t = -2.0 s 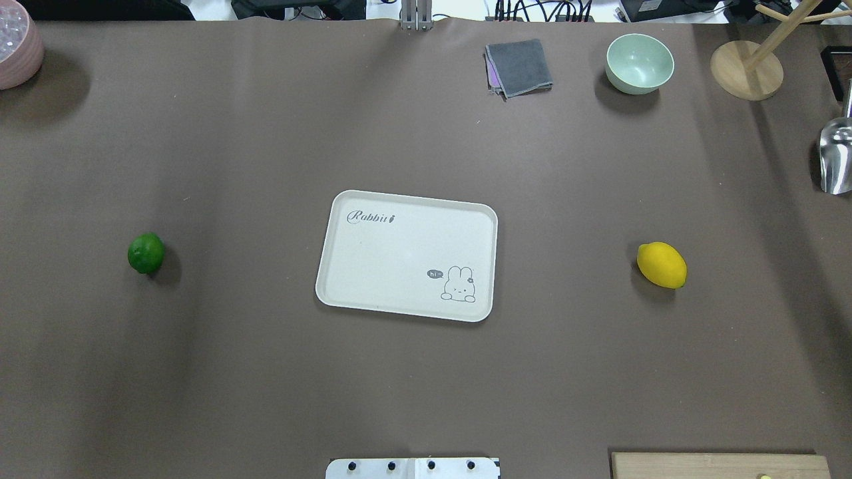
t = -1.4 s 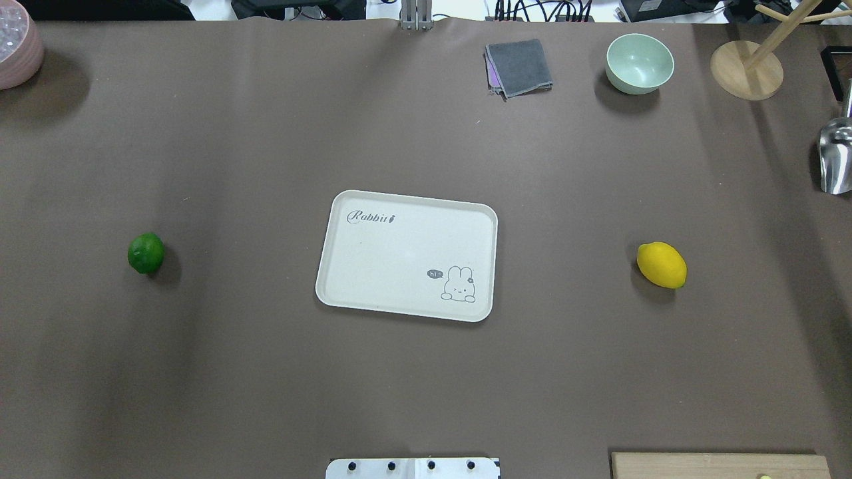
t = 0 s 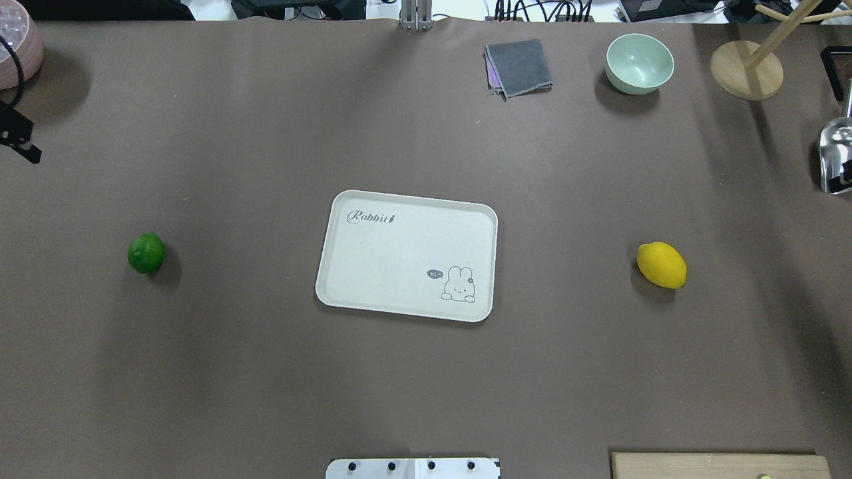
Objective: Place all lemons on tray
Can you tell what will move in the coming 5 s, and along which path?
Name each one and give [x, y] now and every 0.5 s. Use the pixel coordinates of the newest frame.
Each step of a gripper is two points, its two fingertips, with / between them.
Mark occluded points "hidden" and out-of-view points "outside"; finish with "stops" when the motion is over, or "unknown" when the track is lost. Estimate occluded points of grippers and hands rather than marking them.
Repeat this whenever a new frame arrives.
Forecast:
green lemon: [146, 253] [146, 253] [146, 253] [145, 254] [144, 255] [142, 255] [138, 251] [119, 217] [130, 180] [204, 170] [294, 187]
yellow lemon: [662, 265] [662, 265] [662, 265] [662, 265] [662, 265] [662, 265] [662, 265] [661, 265] [657, 256] [648, 227] [582, 203]
robot's left gripper: outside/[37, 161] [46, 196]/[107, 190] [69, 221]/[125, 221] [93, 238]/[144, 238] [113, 250]/[161, 250] [123, 253]/[157, 252] [129, 252]/[154, 251] [95, 223]/[123, 221] [104, 162]/[136, 160] [180, 160]/[212, 157] [287, 188]/[317, 185]
robot's right gripper: [831, 187]/outside [725, 201]/[771, 203] [661, 229]/[705, 223] [638, 257]/[681, 246] [641, 268]/[684, 255] [646, 274]/[689, 261] [648, 281]/[690, 266] [641, 279]/[683, 265] [646, 268]/[677, 258] [642, 236]/[673, 229] [563, 204]/[596, 201]

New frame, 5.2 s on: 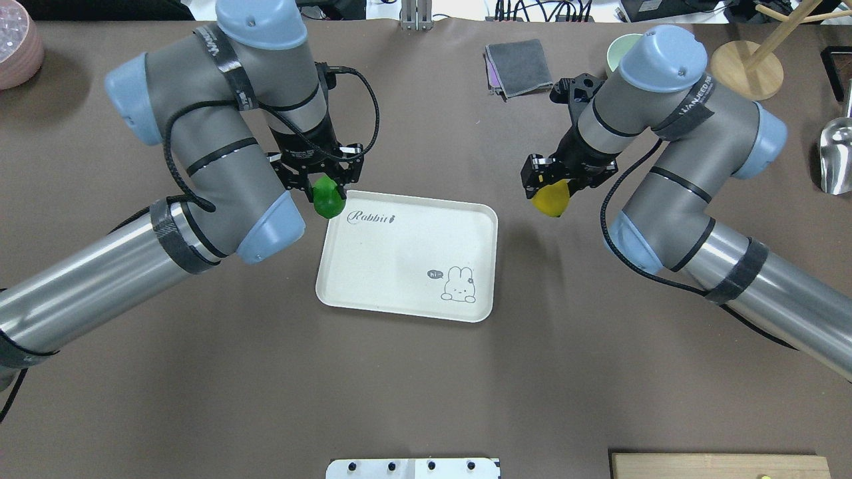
green lemon: [329, 197] [340, 214] [351, 232] [355, 239] stops
yellow lemon: [550, 194] [518, 206] [487, 218] [466, 232] [461, 236] [463, 226] stops
robot's left gripper: [313, 197]/[341, 194] [337, 223]/[363, 221] [339, 238]/[365, 236] [315, 222]/[365, 217] [221, 176]/[273, 171] [96, 169]/[152, 169] outside/[25, 193] outside outside outside outside
robot's right gripper: [532, 196]/[565, 195] [486, 196]/[519, 200] [457, 219]/[491, 224] [447, 223]/[481, 230] [438, 219]/[485, 230] [482, 162]/[529, 177] [646, 81]/[700, 90] [851, 96]/outside outside outside outside

